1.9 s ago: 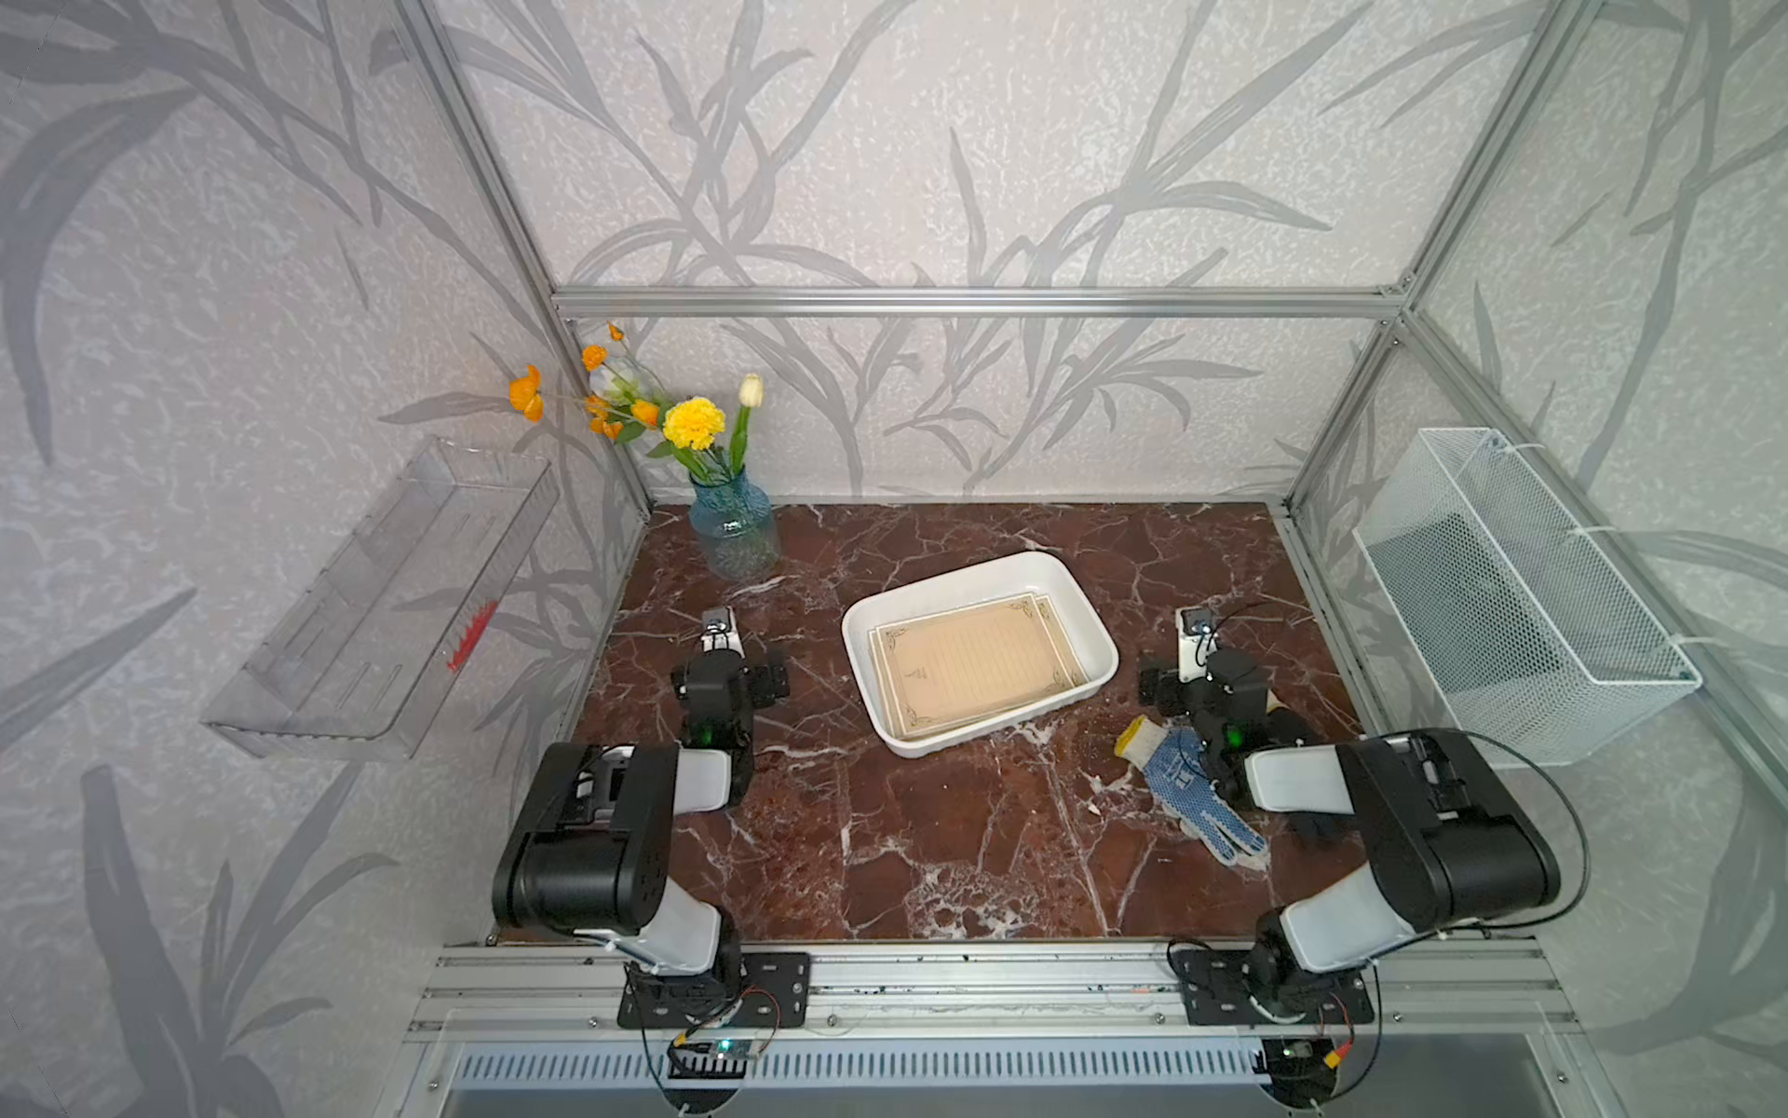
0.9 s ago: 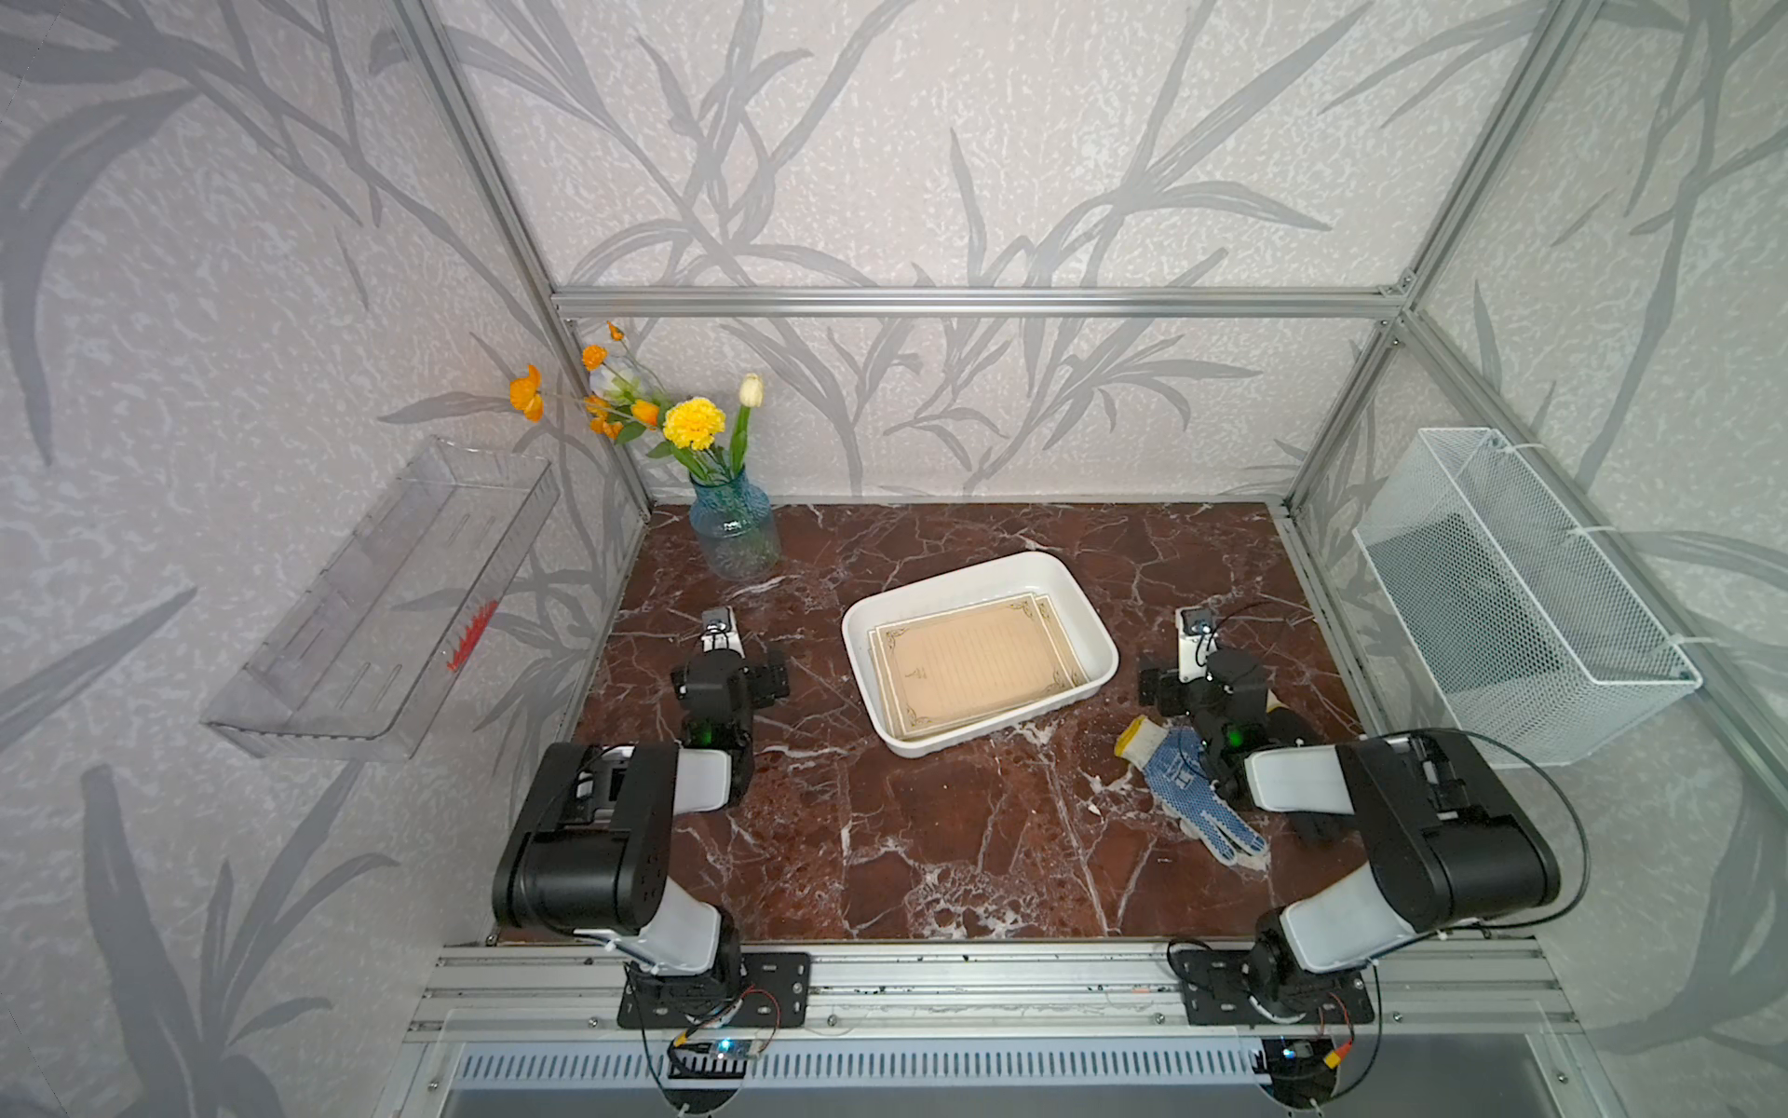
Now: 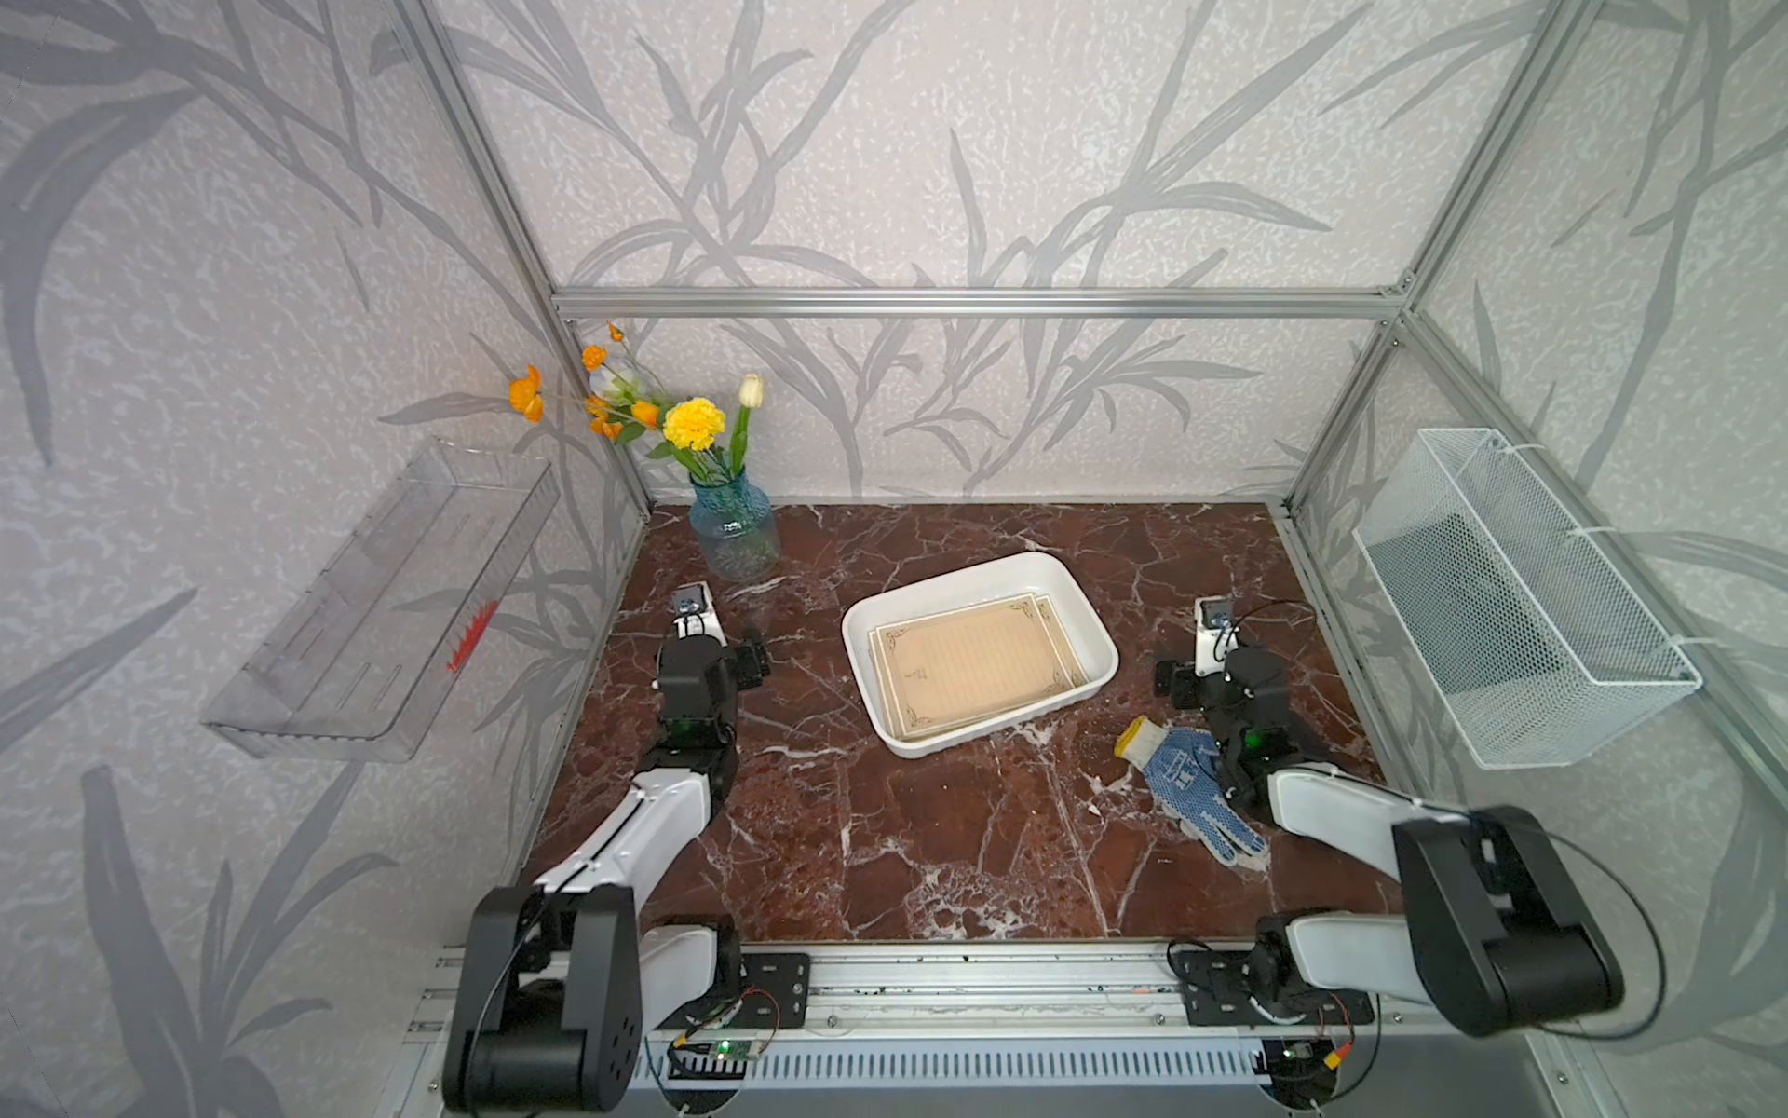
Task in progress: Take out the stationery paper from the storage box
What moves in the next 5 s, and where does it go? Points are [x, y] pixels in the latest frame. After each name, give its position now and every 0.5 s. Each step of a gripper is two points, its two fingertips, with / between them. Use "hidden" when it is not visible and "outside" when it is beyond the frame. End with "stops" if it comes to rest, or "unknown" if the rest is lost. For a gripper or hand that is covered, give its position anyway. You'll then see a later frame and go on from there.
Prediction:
robot's left gripper: [686, 633]/[744, 621] [798, 515]/[837, 509] [864, 549]/[868, 548] [867, 577]/[870, 576] [873, 585]/[878, 584] [884, 584]/[888, 583] [883, 589]/[894, 585] [861, 580]/[880, 573] [885, 608]/[902, 598] [915, 646]/[932, 635] [931, 659]/[948, 648]
robot's right gripper: [1158, 642]/[1226, 636] [1048, 673]/[1093, 650] [1074, 760]/[1082, 760] [1061, 749]/[1062, 749] [1056, 693]/[1058, 693] [1081, 635]/[1082, 636] [1078, 624]/[1105, 634] [1025, 676]/[1058, 691] [1037, 648]/[1064, 670] [1060, 608]/[1089, 627] [1057, 600]/[1087, 615]

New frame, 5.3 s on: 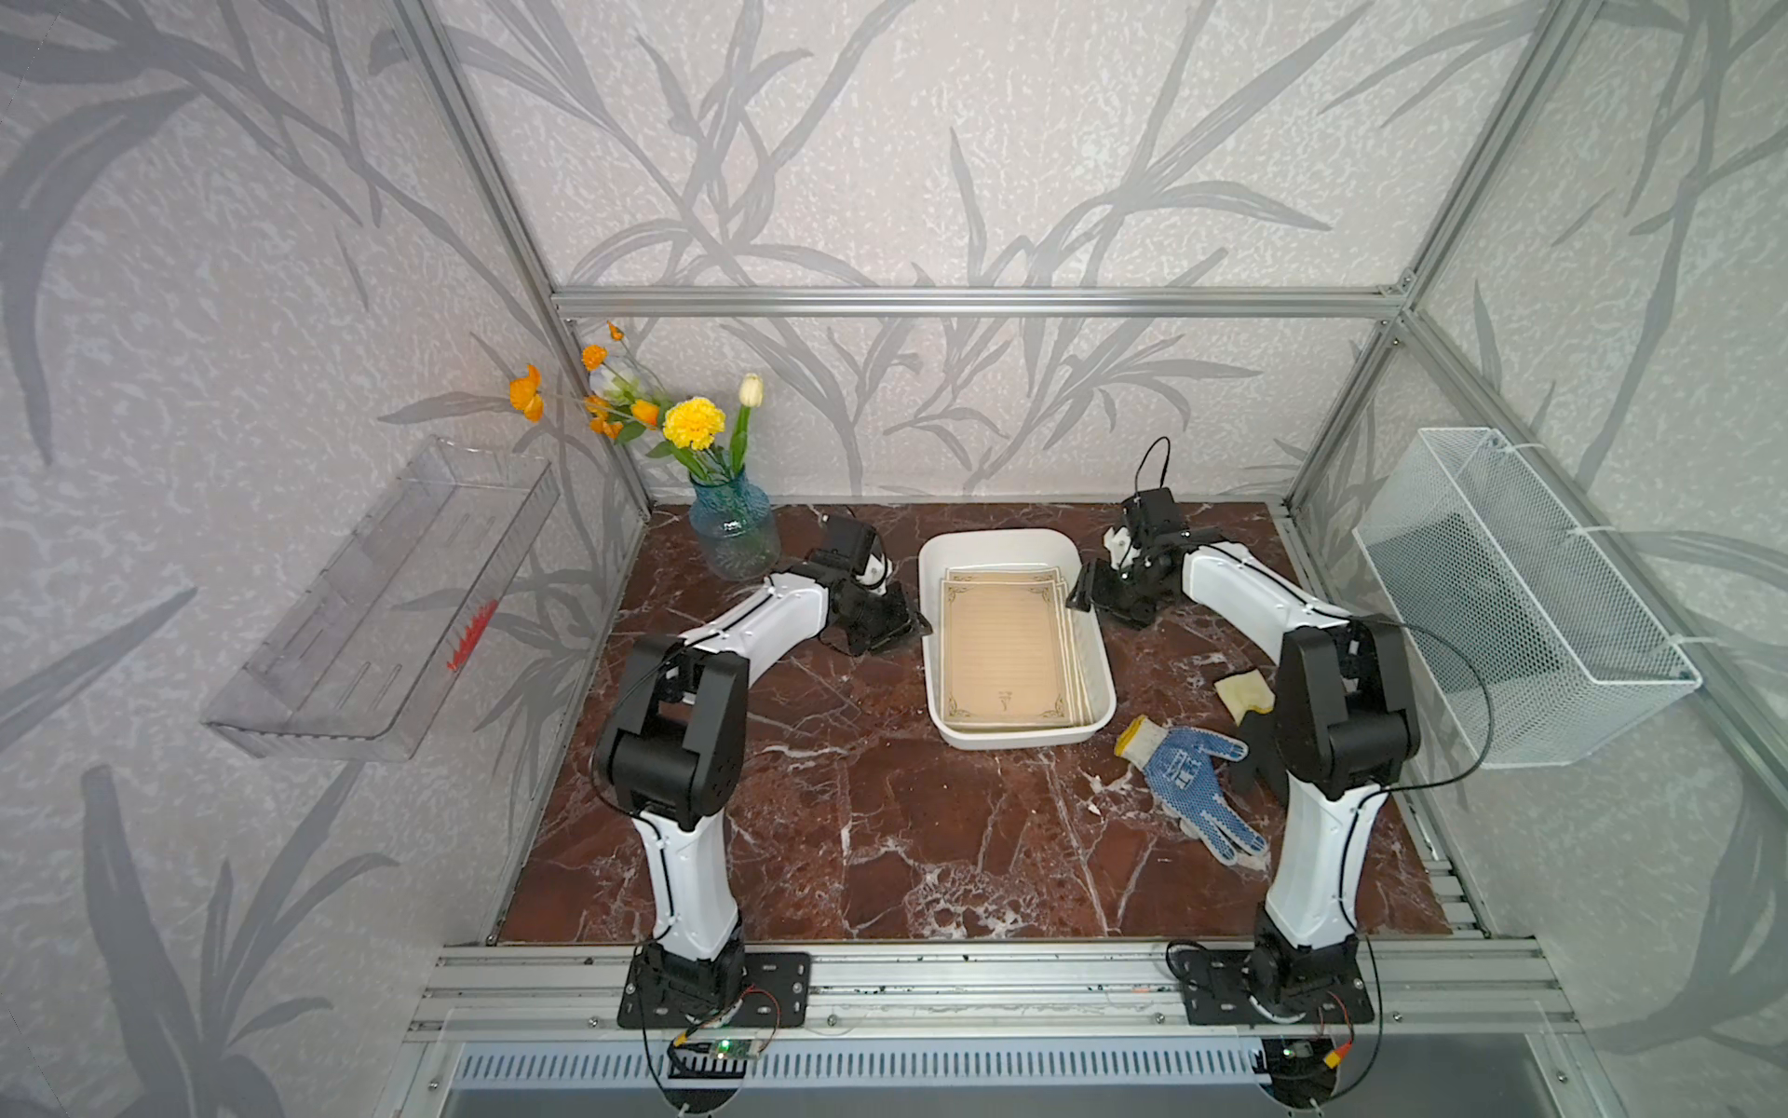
robot's left gripper: [909, 639]/[928, 629] [930, 571]/[961, 566] [945, 594]/[980, 593] [941, 614]/[981, 611] [941, 636]/[980, 632] [956, 637]/[993, 630] [975, 639]/[1010, 629] [977, 627]/[1013, 618] [940, 609]/[981, 604] [936, 618]/[978, 612] [937, 626]/[978, 619]

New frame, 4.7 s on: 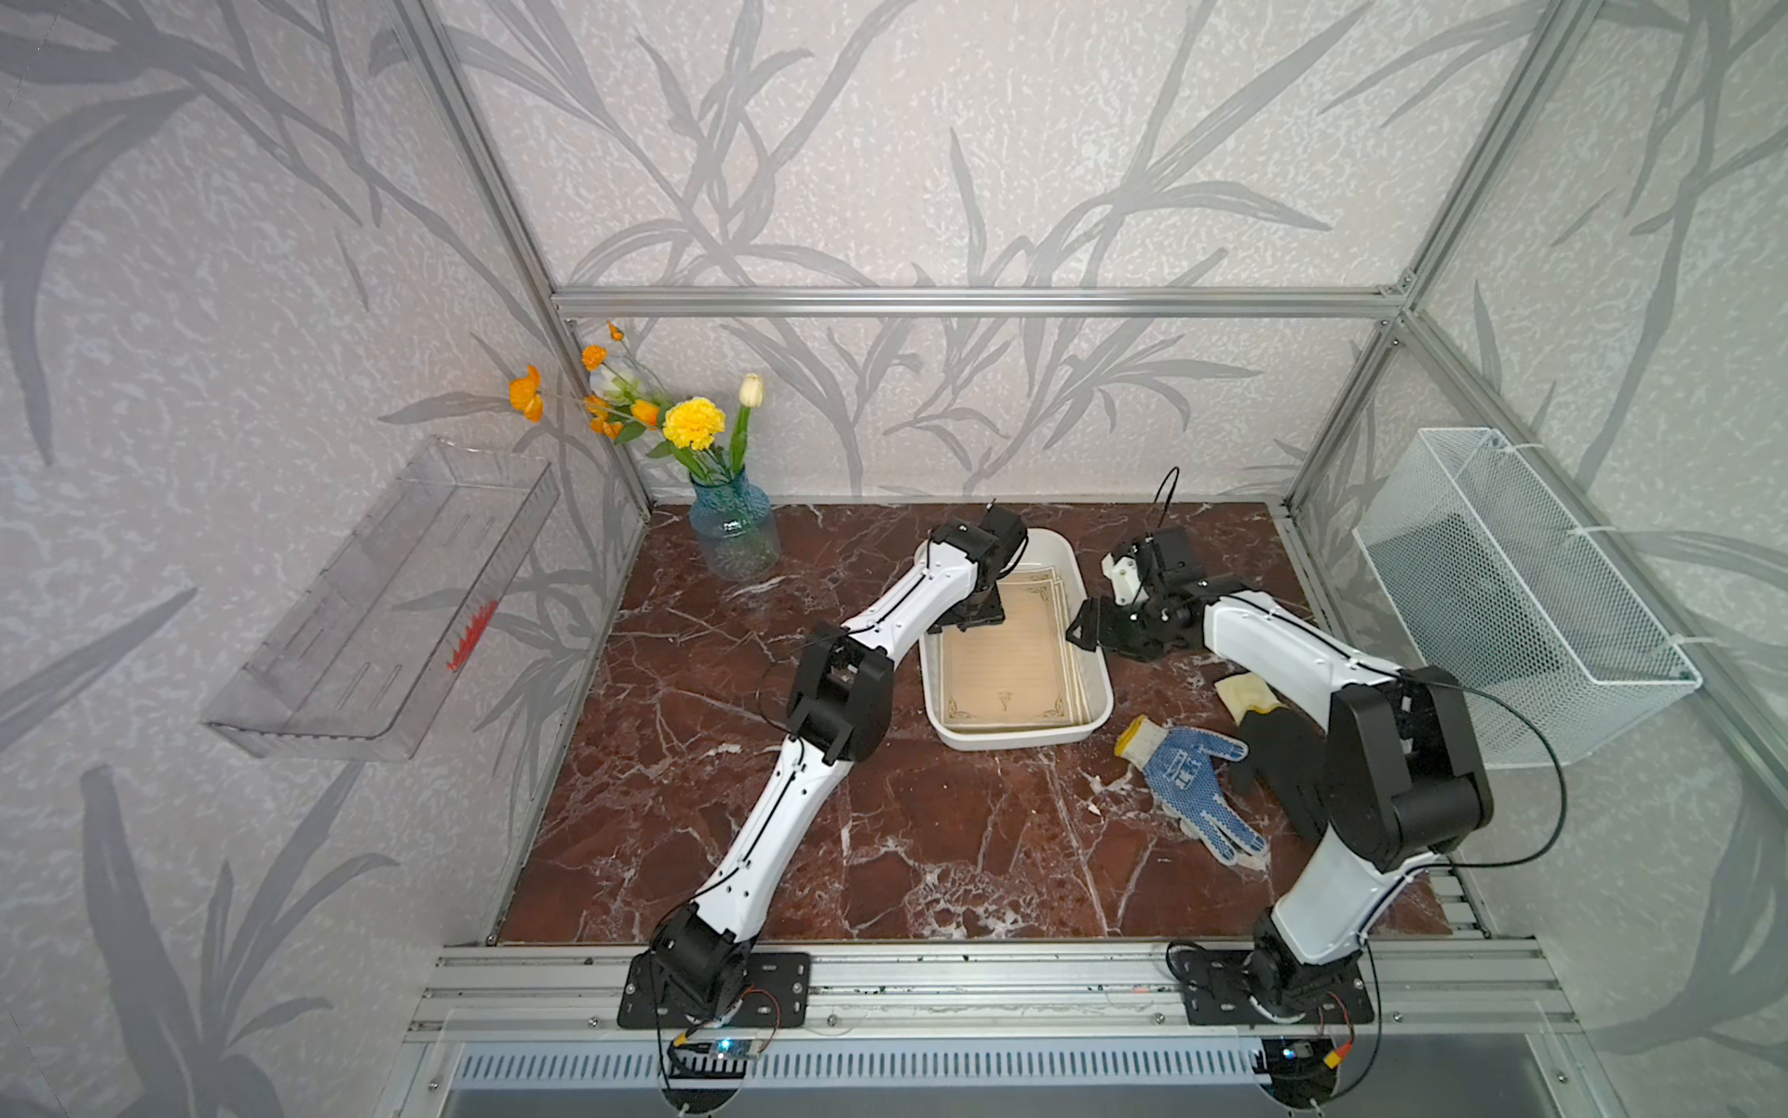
robot's left gripper: [936, 625]/[978, 619] [938, 626]/[978, 618] [943, 618]/[976, 610] [959, 615]/[979, 609] [948, 619]/[983, 610] [946, 632]/[982, 625] [948, 639]/[985, 631] [941, 635]/[982, 629] [949, 639]/[986, 634] [964, 631]/[990, 626] [977, 638]/[995, 633]

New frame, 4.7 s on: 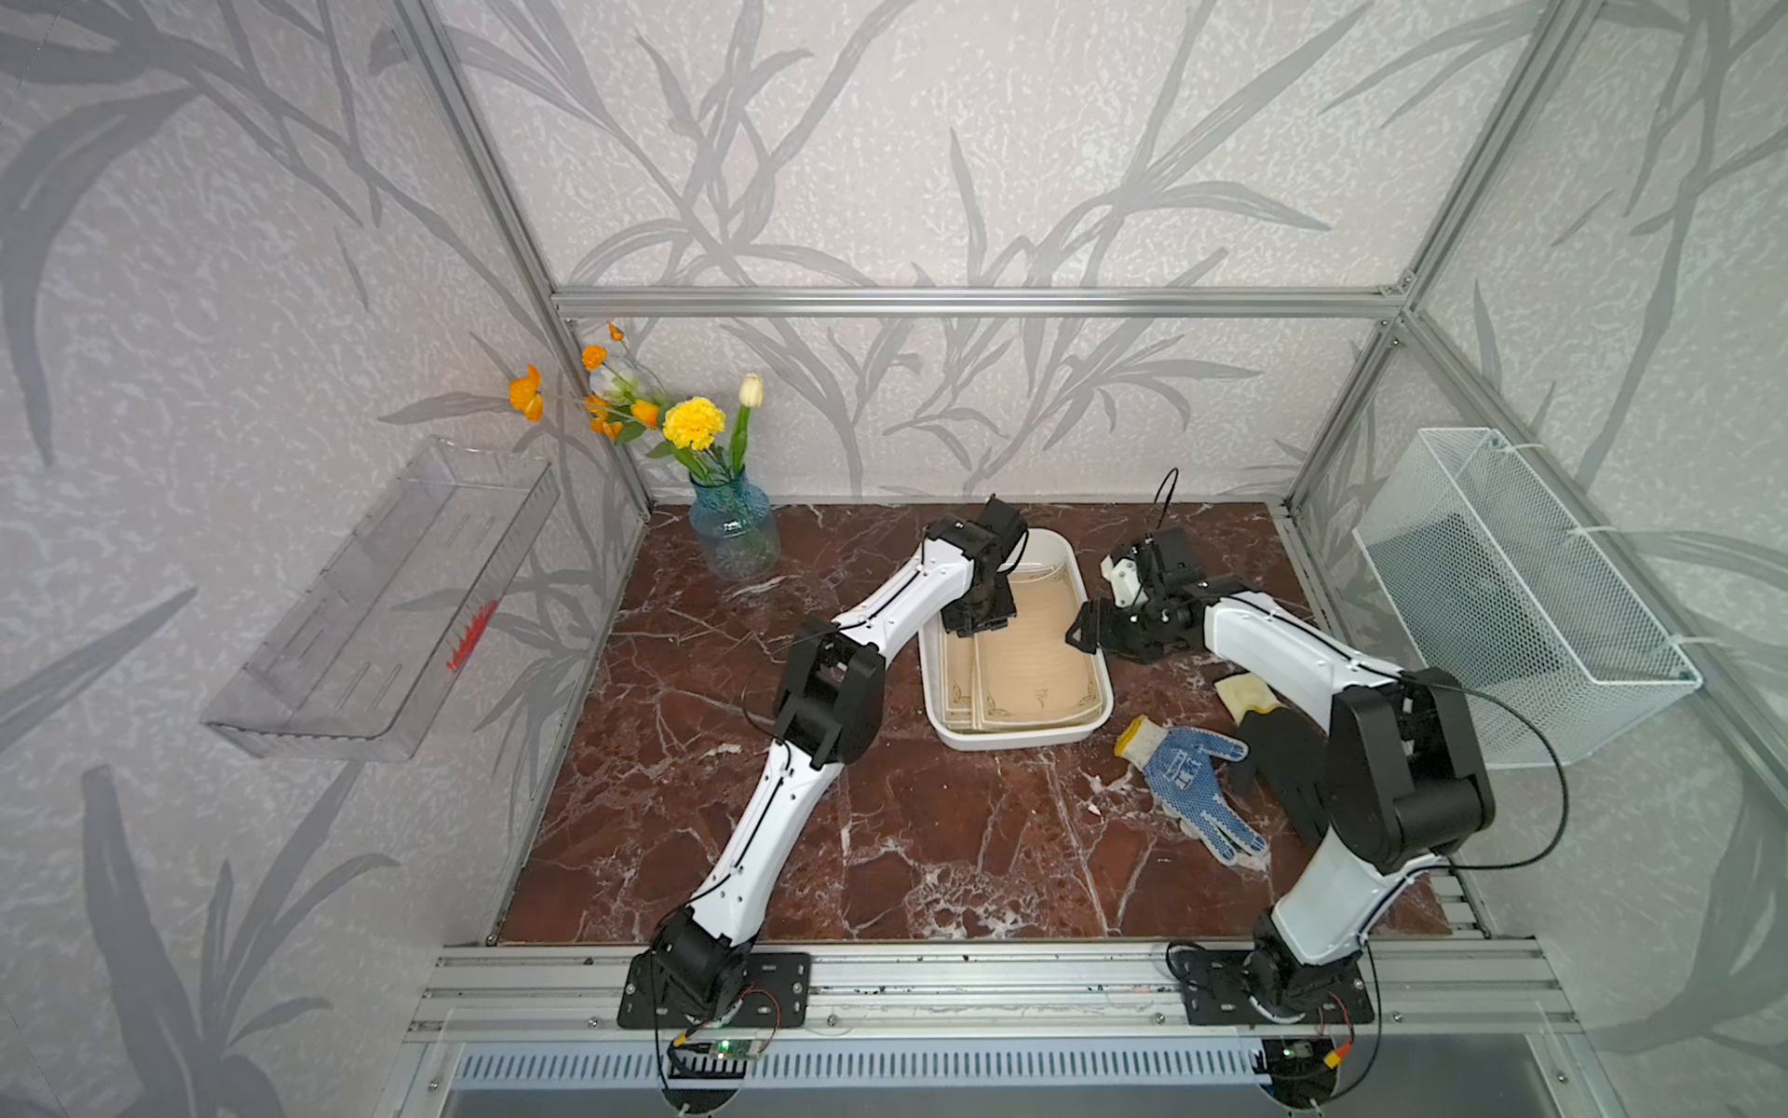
beige stationery sheet: [1037, 646] [1039, 643] [1042, 640] [1042, 640] [1044, 640] [1044, 635] [1041, 615] [1033, 549] [1023, 513] [1039, 535] [1013, 582]
robot's left gripper: [973, 631]/[991, 627] [978, 640]/[997, 635] [984, 641]/[1001, 634] [987, 640]/[1004, 633] [987, 640]/[1005, 633] [989, 639]/[1007, 632] [975, 614]/[1015, 600] [911, 505]/[953, 491] [883, 536]/[915, 558] [907, 564]/[924, 617] [941, 614]/[942, 638]
robot's right gripper: [1066, 639]/[1100, 646] [1071, 636]/[1104, 642] [1068, 634]/[1096, 639] [1068, 644]/[1090, 647] [1072, 648]/[1094, 650] [1080, 649]/[1089, 650] [1077, 628]/[1078, 628] [1073, 581]/[1075, 580] [1113, 585]/[1115, 583] [1133, 628]/[1134, 626] [1121, 646]/[1121, 644]

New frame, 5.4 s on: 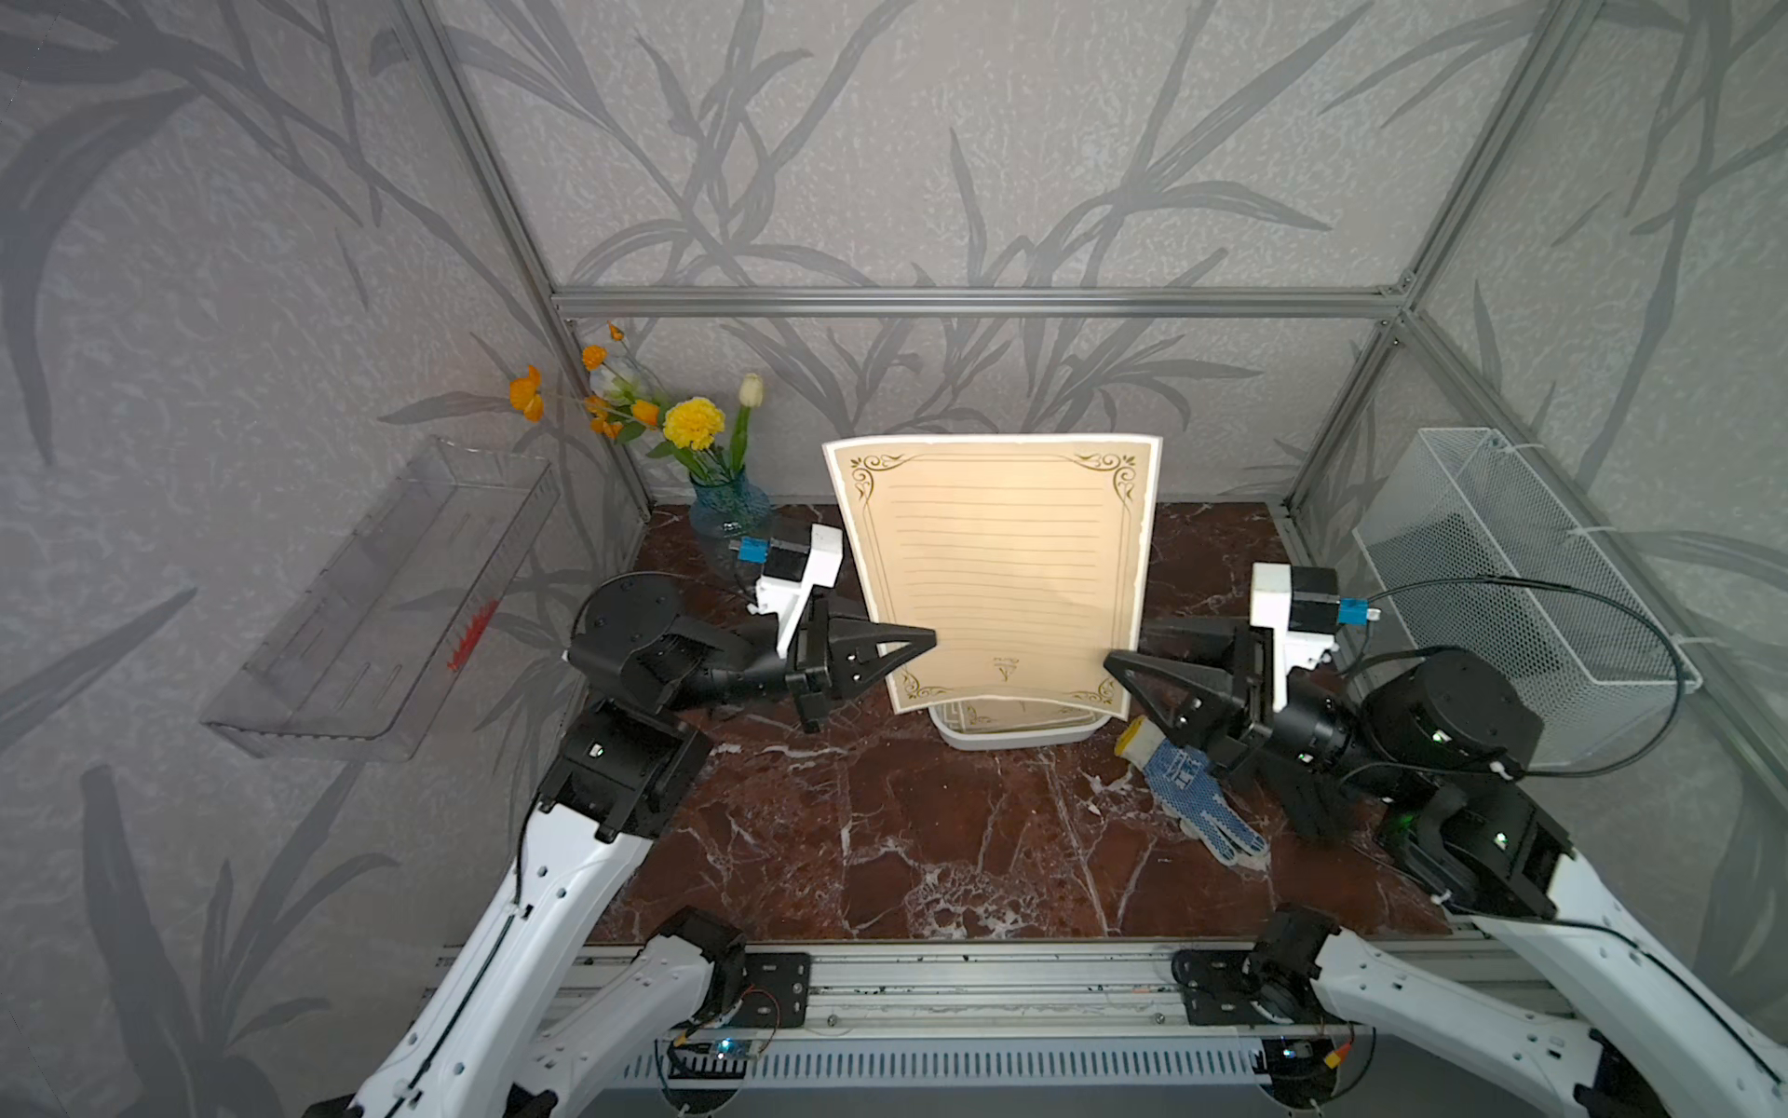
beige stationery sheet: [1003, 573] [928, 553] [849, 595] [829, 645] [821, 676] [813, 688] stops
robot's left gripper: [929, 628]/[929, 630] [867, 602]/[867, 602] [820, 630]/[821, 630] [798, 650]/[799, 649] [781, 686]/[782, 685] [767, 700]/[770, 699] [747, 706]/[768, 698] [720, 691]/[749, 684] [781, 603]/[812, 597] [938, 629]/[968, 621] [951, 619]/[981, 610]
robot's right gripper: [1100, 655]/[1108, 625] [997, 613]/[1038, 580] [1005, 585]/[1050, 562] [992, 596]/[1035, 573] [989, 605]/[1031, 582] [984, 608]/[1025, 586] [983, 601]/[1024, 580] [994, 595]/[1040, 572] [1084, 572]/[1137, 565] [1089, 606]/[1137, 606] [1073, 619]/[1117, 621]

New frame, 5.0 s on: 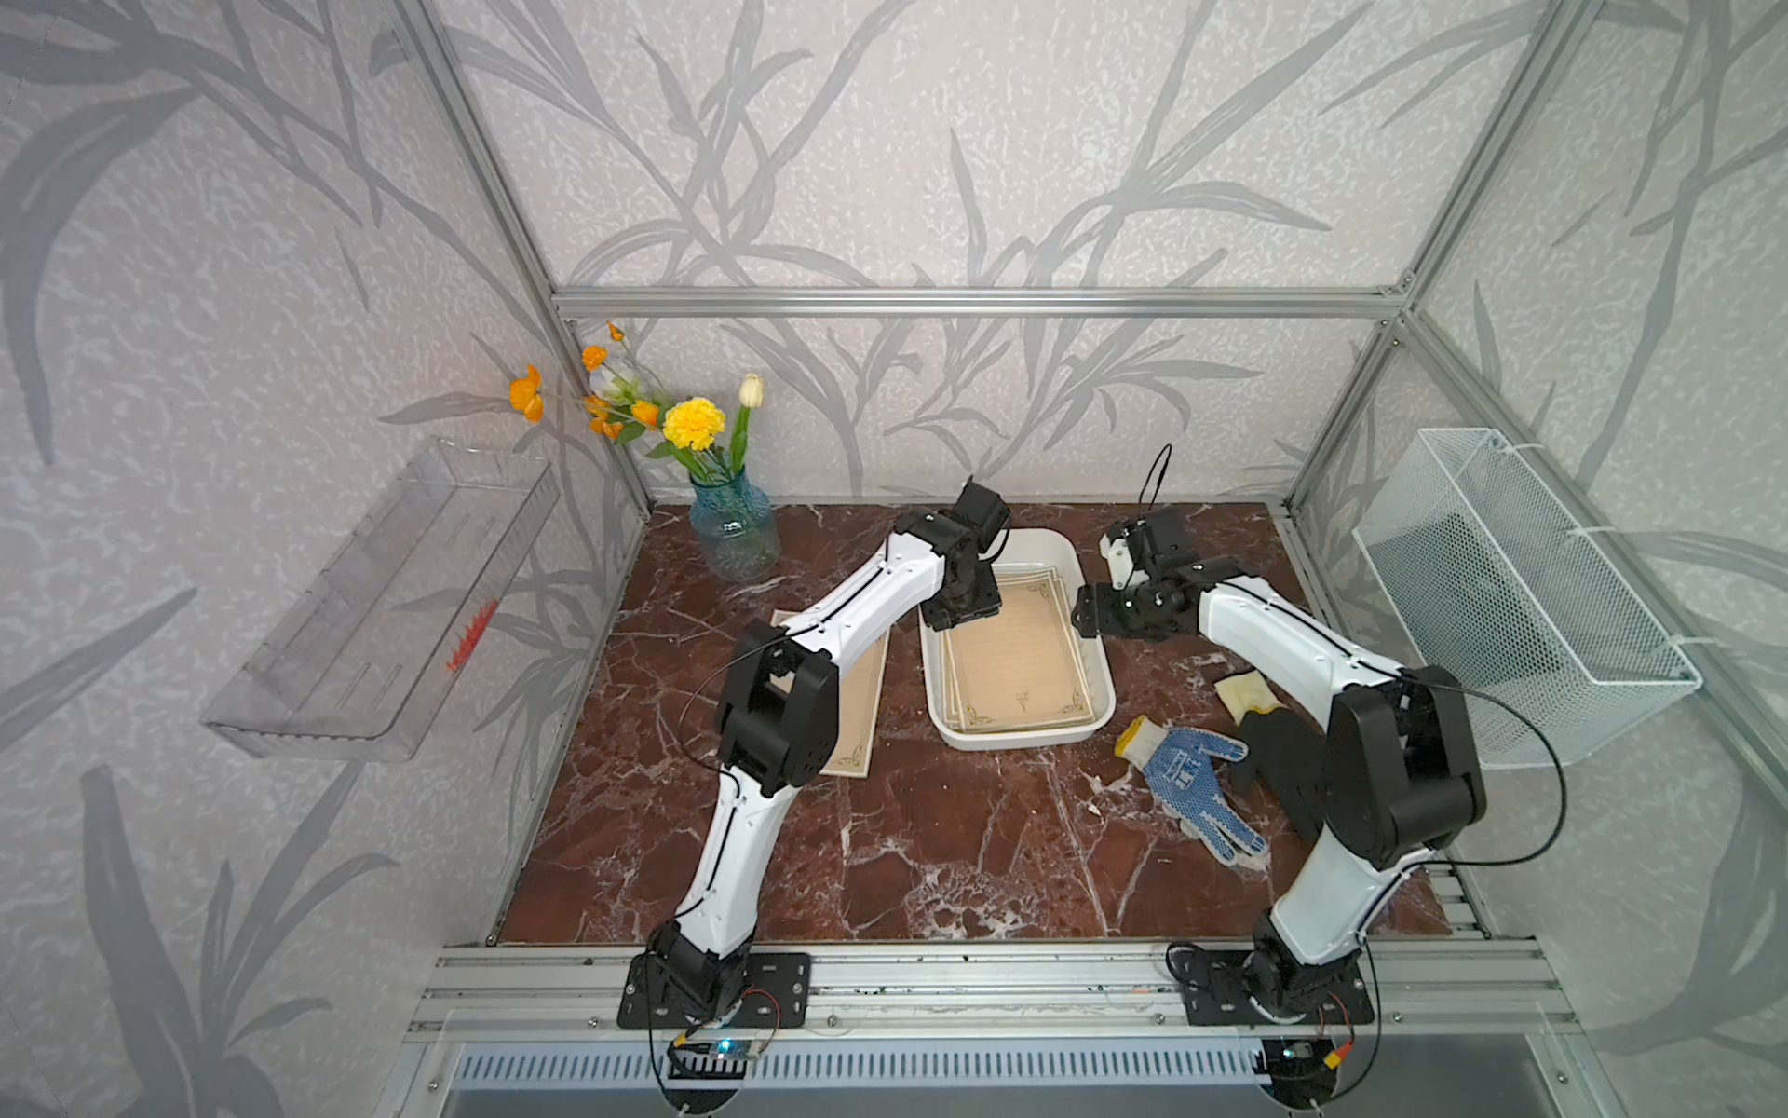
beige stationery sheet: [1011, 651] [1011, 651] [1012, 651] [1014, 651] [1017, 651] [1025, 648] [1039, 646] stops
robot's left gripper: [951, 619]/[981, 610] [945, 634]/[977, 626] [942, 649]/[974, 641] [945, 652]/[975, 644] [952, 648]/[974, 642] [964, 648]/[981, 642] [982, 646]/[997, 640] stops

